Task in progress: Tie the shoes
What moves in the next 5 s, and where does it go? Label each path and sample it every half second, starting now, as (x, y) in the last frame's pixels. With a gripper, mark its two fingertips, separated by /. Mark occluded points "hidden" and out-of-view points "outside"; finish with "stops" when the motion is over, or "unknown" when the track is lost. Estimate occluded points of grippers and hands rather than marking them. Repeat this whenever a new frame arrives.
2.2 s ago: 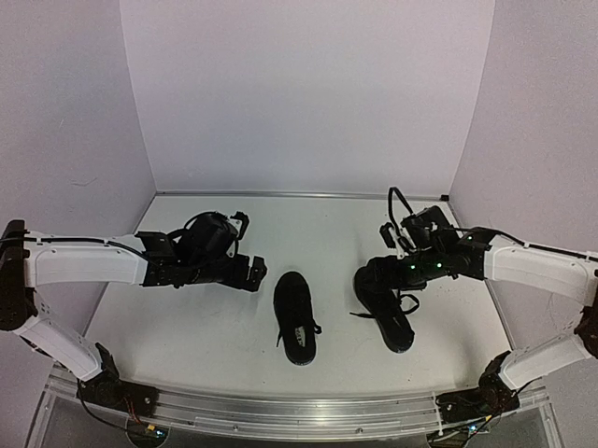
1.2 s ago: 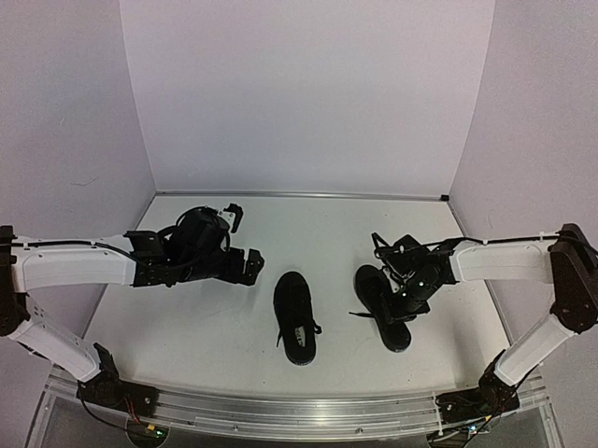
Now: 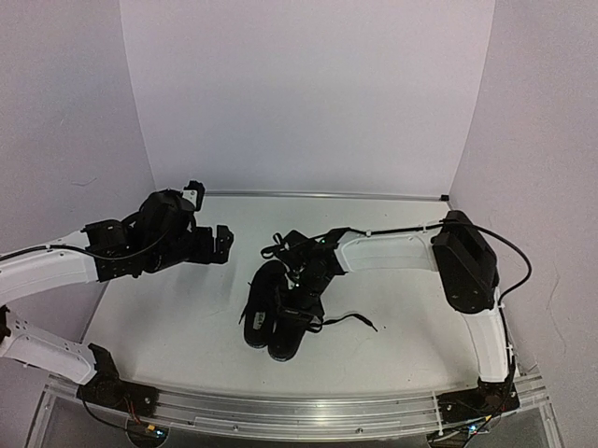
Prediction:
black shoe: (263, 303) (194, 278) (205, 275) stops
black shoe: (293, 316) (217, 293) (307, 292) (308, 284) (296, 301) stops
left gripper: (233, 236)/(233, 236) (217, 225)/(217, 225) (225, 231)/(225, 231) (240, 244)/(240, 244) (252, 259)/(252, 259) (279, 268)/(279, 268) (285, 267)/(285, 267) (283, 269)/(283, 269) (276, 247)/(276, 247) (245, 223)/(245, 223) (227, 236)/(225, 235)
right gripper: (278, 312)/(284, 315) (221, 298)/(225, 301) (305, 287)/(308, 290) (304, 289)/(308, 292) (297, 300)/(301, 303) (342, 297)/(344, 301) (351, 312)/(355, 319) (342, 319)/(345, 322) (324, 273)/(324, 273) (257, 237)/(258, 239) (265, 279)/(266, 284)

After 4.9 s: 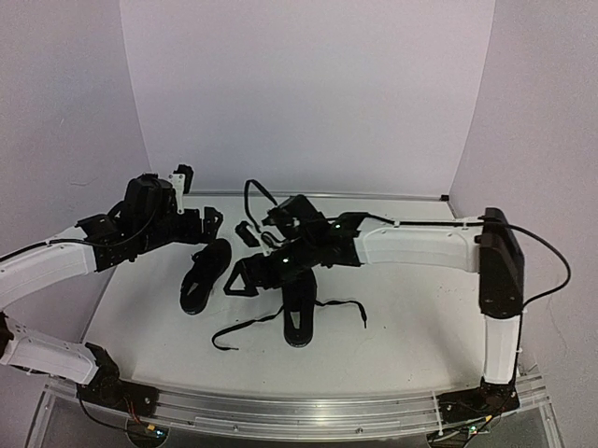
left gripper: (222, 217)/(222, 217) (232, 283)/(230, 278) (223, 329)/(226, 321) (216, 351)/(221, 344) (227, 338)/(227, 338) (217, 301)/(217, 301) (229, 298)/(229, 298) (247, 319)/(247, 319) (255, 313)/(255, 313) (257, 266)/(257, 266) (263, 271)/(263, 271)
right gripper: (224, 288)/(226, 294) (339, 270)/(340, 277) (353, 300)/(356, 310) (354, 305)/(354, 305) (360, 297)/(360, 297) (358, 257)/(358, 257) (288, 246)/(288, 246) (234, 260)/(235, 262) (270, 229)/(271, 234) (283, 258)/(286, 262) (287, 278)/(289, 282)

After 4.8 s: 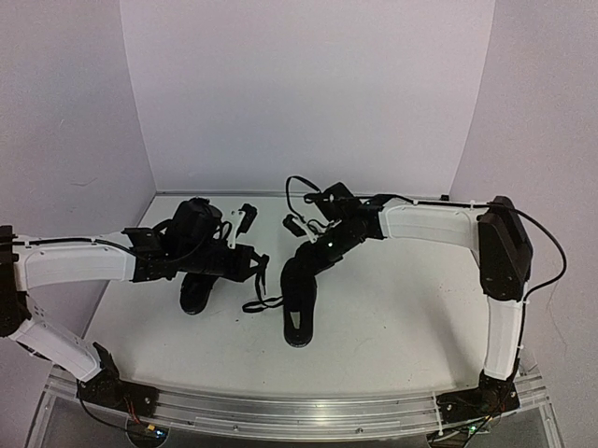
left gripper: (266, 261)/(266, 261) (255, 290)/(255, 290) (255, 289)/(255, 289) (256, 285)/(256, 285) (261, 274)/(261, 274) (271, 266)/(271, 266) (280, 265)/(280, 265) (285, 270)/(285, 270) (286, 277)/(286, 277) (287, 282)/(287, 282) (292, 289)/(292, 289)
right gripper: (287, 274)/(290, 278) (286, 287)/(289, 290) (289, 294)/(291, 295) (292, 295)/(294, 297) (295, 296)/(298, 298) (298, 297)/(301, 299) (301, 297)/(304, 299) (303, 296)/(306, 298) (304, 295)/(306, 297) (304, 294)/(306, 296) (303, 290)/(306, 293)

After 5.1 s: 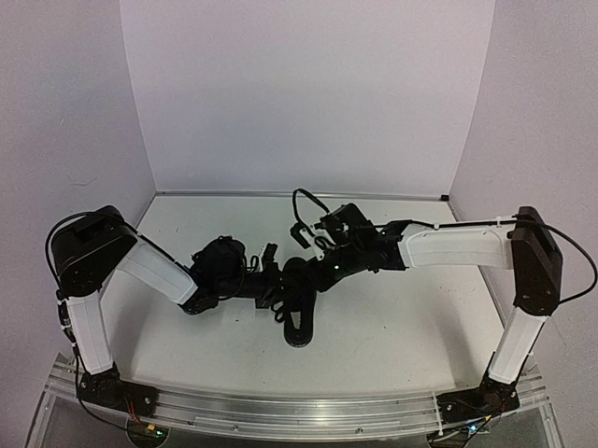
left gripper: (293, 292)/(293, 292) (294, 293)/(294, 293) (294, 293)/(294, 293) (294, 293)/(294, 293) (285, 290)/(287, 273) (261, 287)/(260, 281) (262, 309)/(261, 305) (274, 322)/(274, 318) (274, 309)/(274, 306) (252, 286)/(252, 285) (236, 282)/(236, 282)
right gripper: (303, 288)/(306, 291) (309, 276)/(313, 284) (309, 290)/(313, 301) (305, 292)/(307, 301) (309, 295)/(309, 295) (327, 286)/(327, 286) (353, 279)/(353, 279) (365, 275)/(365, 275) (374, 277)/(374, 277) (387, 281)/(387, 281) (402, 290)/(402, 290)

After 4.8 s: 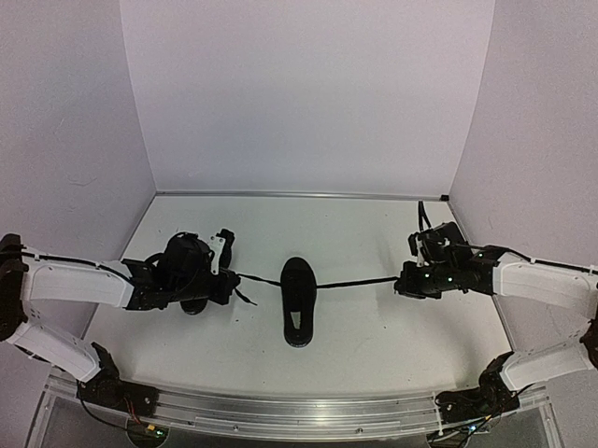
left gripper: (239, 278)/(239, 278) (230, 291)/(230, 291) (225, 289)/(225, 289) (229, 298)/(229, 298) (229, 303)/(232, 298) (237, 311)/(243, 302) (259, 317)/(268, 312) (269, 306)/(278, 298) (274, 302)/(277, 300) (283, 294)/(283, 294) (294, 285)/(294, 285)
right gripper: (396, 283)/(396, 283) (413, 303)/(413, 303) (417, 310)/(417, 310) (412, 309)/(412, 309) (405, 300)/(411, 304) (402, 290)/(415, 298) (405, 285)/(420, 294) (405, 291)/(420, 301) (404, 293)/(420, 301) (400, 292)/(416, 301) (391, 289)/(405, 299)

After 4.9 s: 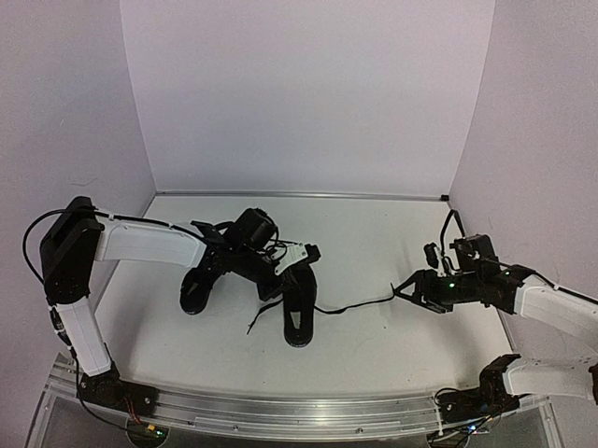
right gripper: (394, 290)/(409, 300) (368, 284)/(380, 293) (341, 278)/(351, 286) (315, 272)/(322, 279) (304, 275)/(311, 283) stops

